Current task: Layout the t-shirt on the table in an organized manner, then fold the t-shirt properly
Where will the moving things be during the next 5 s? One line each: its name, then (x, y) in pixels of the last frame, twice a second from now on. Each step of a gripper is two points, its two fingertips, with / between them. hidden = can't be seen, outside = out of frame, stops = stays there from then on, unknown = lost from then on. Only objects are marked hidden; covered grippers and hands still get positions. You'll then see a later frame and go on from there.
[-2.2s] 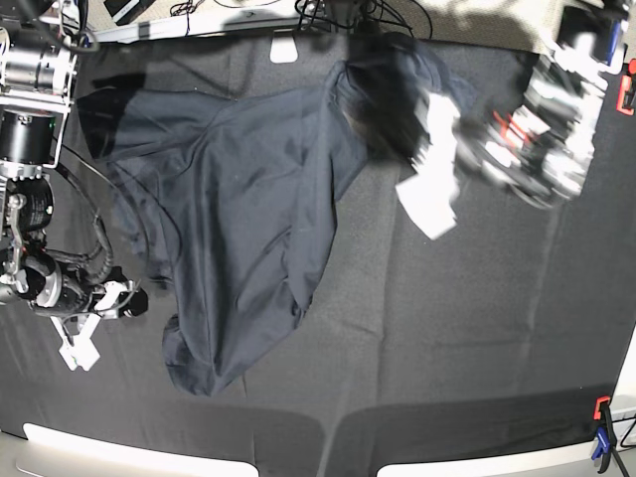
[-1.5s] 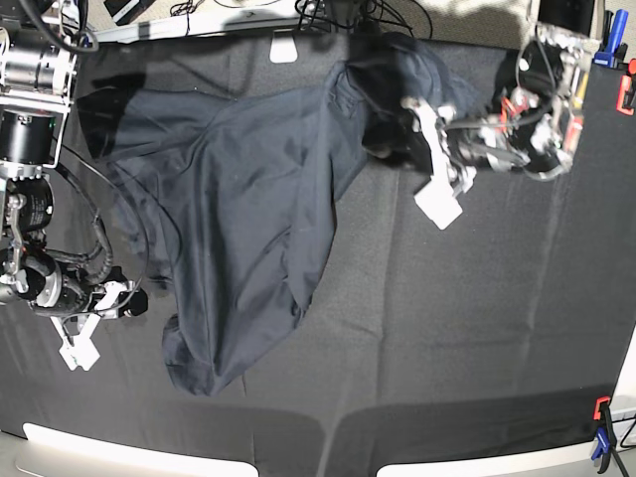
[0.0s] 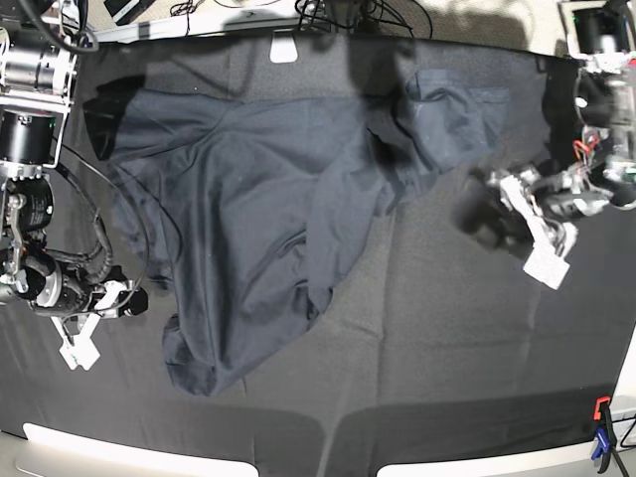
dark grey t-shirt: (264, 202) (264, 202) (264, 202) (264, 200) (265, 199) (273, 210) (306, 231) (332, 250) (340, 255) stops
robot's left gripper: (481, 245)/(471, 239) (414, 178)/(402, 161) (425, 190)/(408, 171) (423, 155)/(407, 137) (412, 137)/(411, 137) (478, 257)/(477, 256) (544, 334)/(542, 334) (573, 402)/(572, 402) (574, 421)/(558, 424) (595, 384)/(575, 389) (549, 356)/(527, 355)
robot's right gripper: (141, 309)/(127, 311) (141, 309)/(127, 311) (141, 309)/(127, 311) (140, 308)/(127, 311) (141, 309)/(127, 311) (141, 309)/(127, 311) (141, 309)/(127, 312) (156, 306)/(142, 309) (161, 307)/(147, 310) (181, 393)/(158, 392) (176, 379)/(153, 373)

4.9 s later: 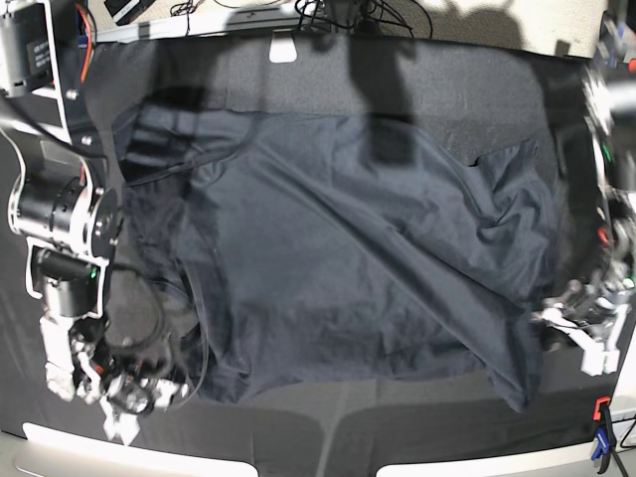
robot's left gripper: (561, 350)/(540, 351) (543, 347)/(520, 345) (541, 337)/(518, 334) (547, 301)/(524, 297) (580, 197)/(559, 195) (577, 168)/(558, 164) (554, 163)/(528, 156) (546, 164)/(518, 159) (535, 166)/(518, 164) (523, 163)/(523, 163) (525, 166)/(524, 166)
robot's right gripper: (175, 386)/(153, 380) (189, 333)/(181, 331) (124, 360)/(124, 360) (100, 341)/(88, 338) (121, 315)/(109, 317) (73, 285)/(62, 285) (79, 283)/(68, 283) (80, 283)/(69, 282) (81, 283)/(70, 283) (108, 252)/(97, 255) (130, 185)/(119, 188)

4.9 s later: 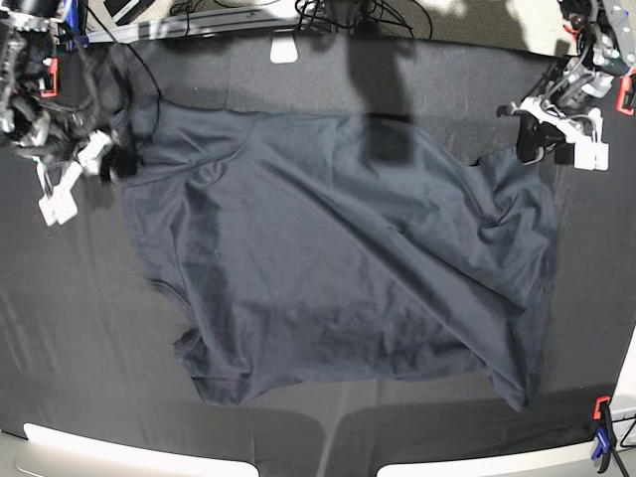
dark grey t-shirt: (338, 254) (345, 249) (349, 238) (357, 226) (359, 224) (359, 224) (362, 213) (360, 202) (354, 197) stops
robot's left gripper: (525, 165)/(524, 165) (530, 166)/(529, 166) (569, 134)/(568, 134) (601, 102)/(600, 102) (599, 99)/(598, 99) (599, 99)/(598, 99) (597, 95)/(596, 95) (604, 85)/(603, 85) (620, 85)/(599, 76) outside/(626, 178) (616, 209)/(593, 199)
robot's right gripper: (131, 180)/(119, 183) (156, 177)/(156, 177) (83, 131)/(82, 131) (87, 108)/(87, 108) (93, 185)/(72, 185) (154, 182)/(134, 178) (155, 154)/(154, 154) (122, 117)/(117, 118) (115, 132)/(99, 134) (111, 243)/(93, 247) (172, 365)/(149, 367)

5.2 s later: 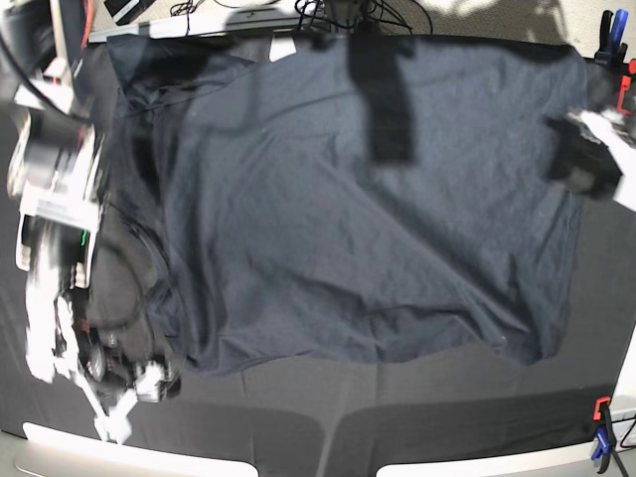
dark grey t-shirt: (354, 197) (354, 197) (346, 199) (331, 210) stops
robot's left gripper: (572, 191)/(549, 177) (538, 178)/(515, 166) (538, 177)/(515, 166) (538, 178)/(515, 166) (538, 177)/(515, 165) (538, 174)/(515, 163) (538, 175)/(515, 163) (539, 175)/(516, 164) (539, 175)/(516, 164) (538, 155)/(515, 142) (575, 96)/(553, 89)
robot's right gripper: (170, 390)/(147, 390) (162, 330)/(138, 331) (129, 332)/(129, 332) (118, 343)/(99, 343) (117, 383)/(95, 385) (162, 275)/(138, 288) (144, 97)/(118, 110) (113, 89)/(93, 92) (129, 78)/(119, 79) (124, 78)/(124, 78) (125, 82)/(125, 82)

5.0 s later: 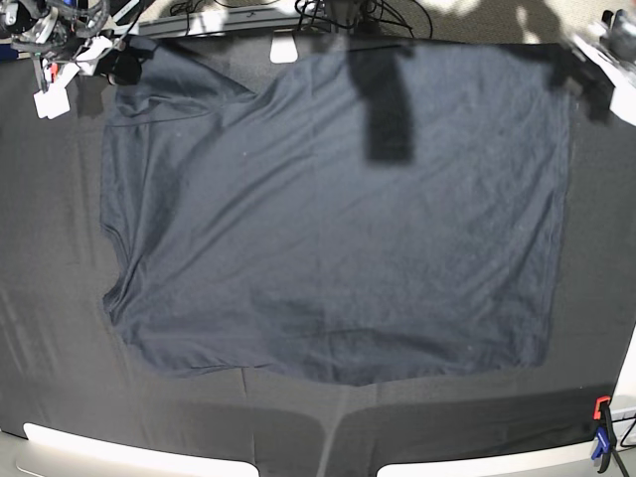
dark grey t-shirt: (330, 211) (330, 211) (331, 212) (336, 222) (339, 245) (330, 261) stops
robot's left gripper: (578, 100)/(556, 93) (567, 78)/(548, 76) (547, 74)/(546, 74) (599, 98)/(599, 98) (610, 152)/(609, 152) (566, 208)/(565, 207) stops
robot's right gripper: (125, 81)/(125, 81) (125, 82)/(125, 82) (125, 82)/(125, 82) (107, 107)/(106, 107) (87, 190)/(86, 190) (101, 249)/(100, 249) (111, 240)/(111, 240) (118, 214)/(94, 218) (157, 188)/(136, 189) (158, 202)/(158, 202) (152, 252)/(152, 252)

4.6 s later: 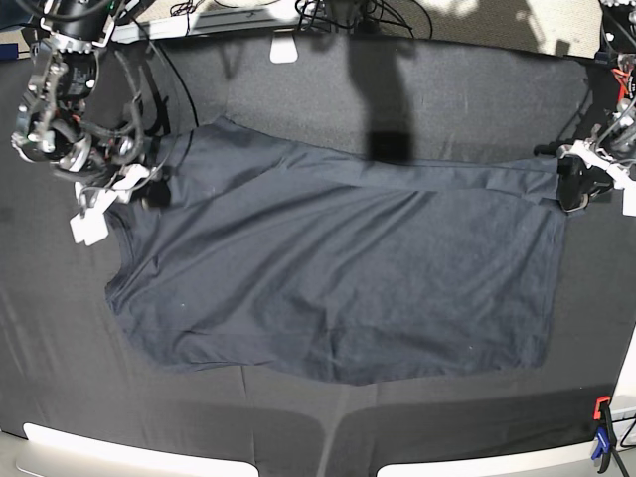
dark grey t-shirt: (330, 261) (331, 266) (333, 271) stops
robot's left gripper: (568, 211)/(567, 211) (567, 209)/(566, 209) (574, 219)/(573, 219) (586, 233)/(585, 233) (586, 250)/(585, 250) (580, 238)/(559, 237) (595, 225)/(576, 223) (598, 223)/(574, 204) (543, 184)/(533, 163) (554, 189)/(546, 176) (550, 179)/(550, 178)
robot's right gripper: (160, 210)/(160, 210) (149, 268)/(149, 268) (157, 319)/(157, 319) (175, 340)/(175, 340) (174, 337)/(174, 337) (185, 324)/(167, 327) (154, 346)/(133, 350) (159, 292)/(135, 303) (151, 266)/(126, 277) (139, 264)/(114, 275) (137, 186)/(114, 205)

